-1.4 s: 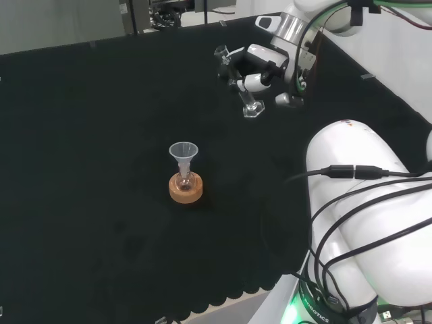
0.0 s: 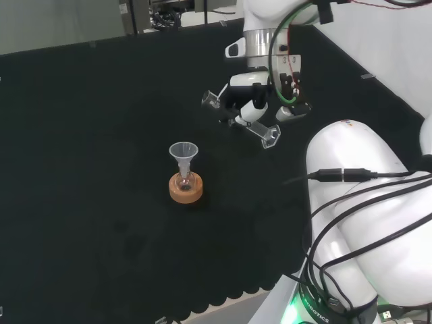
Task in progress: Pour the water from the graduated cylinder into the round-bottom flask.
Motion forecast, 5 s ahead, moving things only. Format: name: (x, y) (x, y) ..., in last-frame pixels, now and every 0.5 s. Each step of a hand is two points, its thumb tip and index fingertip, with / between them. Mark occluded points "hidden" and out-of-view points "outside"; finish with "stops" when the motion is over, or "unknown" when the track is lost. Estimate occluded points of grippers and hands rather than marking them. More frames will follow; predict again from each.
clear graduated cylinder: (240, 118) (240, 125) (240, 132) (236, 138) (236, 140) (232, 138) (231, 135) stops
robot hand: (226, 122)/(222, 110) (226, 131)/(220, 119) (225, 140)/(218, 128) (223, 148)/(215, 138) (222, 151)/(214, 142) (219, 151)/(210, 142) (219, 149)/(210, 141) stops

